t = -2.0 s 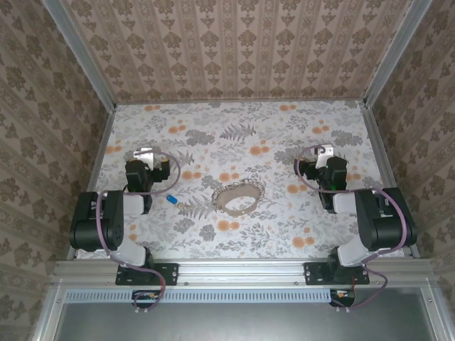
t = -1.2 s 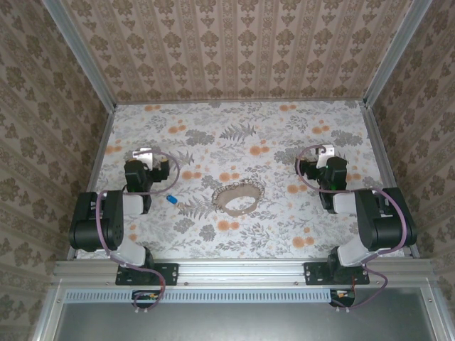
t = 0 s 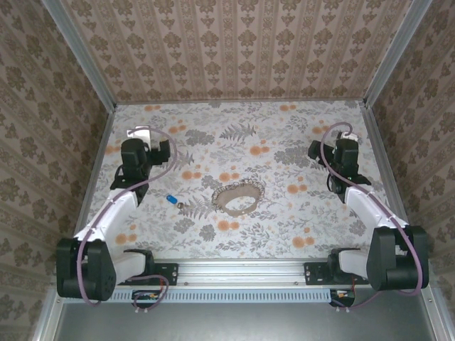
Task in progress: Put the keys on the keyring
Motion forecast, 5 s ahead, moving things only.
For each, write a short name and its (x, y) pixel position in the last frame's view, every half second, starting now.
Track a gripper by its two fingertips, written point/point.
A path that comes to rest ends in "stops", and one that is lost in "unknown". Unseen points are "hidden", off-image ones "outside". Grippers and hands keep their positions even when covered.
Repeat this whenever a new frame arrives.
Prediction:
oval metal keyring plate with small rings: (238, 198) (238, 198) (238, 198) (238, 198) (238, 198) (238, 198) (238, 198) (238, 197) (238, 196) (238, 196) (235, 187)
robot's left gripper: (136, 143)/(162, 141) (175, 159)/(199, 160) (184, 176)/(207, 176) (188, 176)/(211, 177) stops
robot's right gripper: (317, 144)/(340, 153) (283, 165)/(297, 170) (264, 195)/(275, 199) (255, 201)/(266, 202) (254, 194)/(263, 195) (254, 198)/(262, 198) (257, 200)/(263, 199) (258, 199)/(262, 199) (257, 199)/(262, 198) stops

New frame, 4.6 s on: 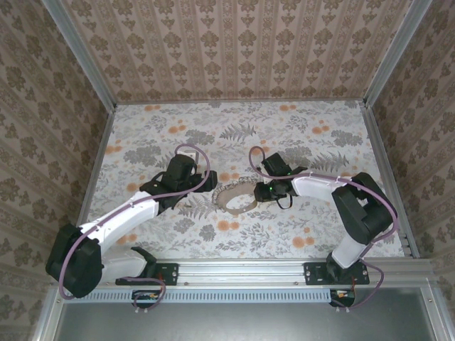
oval metal keyring plate with small rings: (238, 195) (234, 185) (230, 175) (228, 161) (227, 159) (227, 162) (228, 163) (228, 163) (229, 163) (233, 175) (225, 191)
robot's left gripper: (189, 175)/(212, 176) (189, 175)/(212, 175) (194, 150)/(217, 154) (204, 141)/(219, 146) (219, 139)/(225, 143) (234, 145)/(238, 148) (236, 142)/(239, 145) (240, 146)/(242, 149) (243, 145)/(243, 145) (233, 147)/(243, 155) (203, 143)/(218, 146)
robot's right gripper: (257, 196)/(262, 196) (259, 196)/(260, 196) (243, 170)/(243, 170) (243, 146)/(243, 145) (242, 151)/(242, 150) (244, 147)/(244, 147) (243, 148)/(243, 148) (243, 148)/(243, 148) (244, 147)/(244, 147) (243, 154)/(243, 153) (230, 170)/(231, 170)

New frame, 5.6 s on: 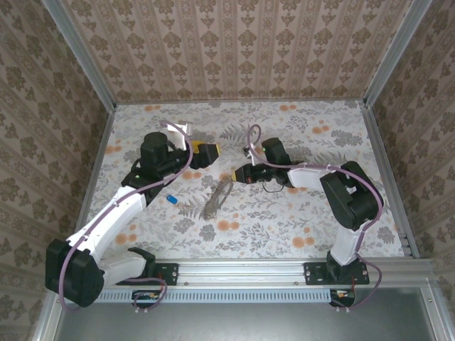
robot's right gripper: (232, 177)/(233, 177) (242, 190)/(242, 190) (241, 193)/(244, 193) (243, 195)/(246, 195) (242, 198)/(247, 197) (241, 197)/(247, 196) (242, 197)/(246, 196) (242, 197)/(246, 196) (244, 196)/(244, 196) (242, 190)/(242, 190) (241, 191)/(241, 191)

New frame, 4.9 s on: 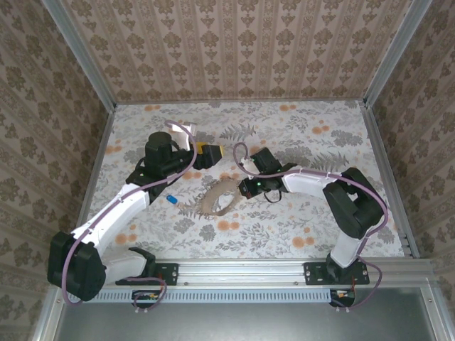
oval metal keyring plate with small rings: (219, 197) (222, 185) (225, 156) (246, 173) (262, 187) (262, 188) (259, 189) (247, 196) stops
robot's left gripper: (208, 145)/(222, 148) (206, 142)/(220, 145) (208, 134)/(217, 138) (217, 128)/(223, 133) (210, 134)/(219, 139) (205, 142)/(216, 144) (205, 143)/(217, 145) (213, 145)/(226, 147) (240, 160)/(250, 165) (253, 171)/(260, 176) (247, 171)/(254, 175)
robot's right gripper: (240, 190)/(241, 190) (238, 170)/(239, 170) (239, 141)/(240, 141) (243, 136)/(244, 135) (248, 154)/(252, 152) (266, 169)/(279, 172) (266, 174)/(278, 178) (256, 179)/(268, 184) (281, 177)/(293, 184) (288, 181)/(299, 188) (288, 181)/(300, 188)

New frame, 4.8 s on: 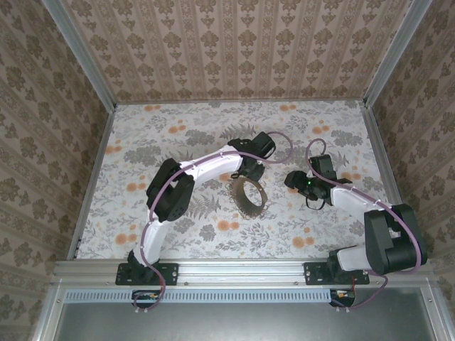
robot's left gripper: (248, 170)/(255, 175) (247, 171)/(253, 175) (246, 172)/(253, 175) (246, 173)/(252, 177) (245, 174)/(250, 178) (242, 176)/(249, 180) (236, 170)/(244, 175) (244, 172)/(252, 177) (242, 174)/(249, 177) (240, 174)/(247, 177) (238, 176)/(244, 179)

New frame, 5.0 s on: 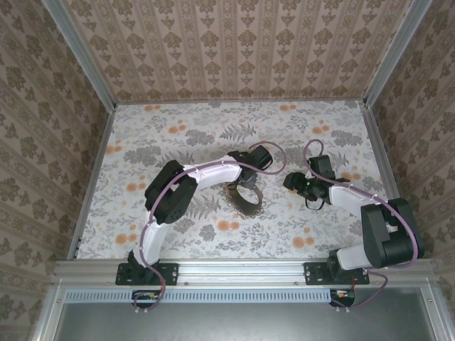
oval metal keyring plate with small rings: (243, 197) (242, 197) (242, 194) (240, 179) (229, 149) (236, 145) (242, 143) (248, 144) stops
robot's left gripper: (238, 176)/(244, 179) (236, 177)/(241, 179) (237, 176)/(237, 176) (235, 154)/(235, 154) (229, 128)/(229, 128) (240, 120)/(240, 120) (241, 117)/(241, 117) (244, 119)/(244, 119) (245, 118)/(245, 118) (248, 121)/(248, 121) (248, 121)/(248, 121)
robot's right gripper: (287, 183)/(299, 189) (287, 183)/(299, 190) (286, 183)/(298, 190) (281, 159)/(292, 166) (271, 135)/(279, 141) (260, 127)/(265, 127) (252, 121)/(254, 120) (246, 122)/(247, 120) (250, 121)/(252, 119) stops

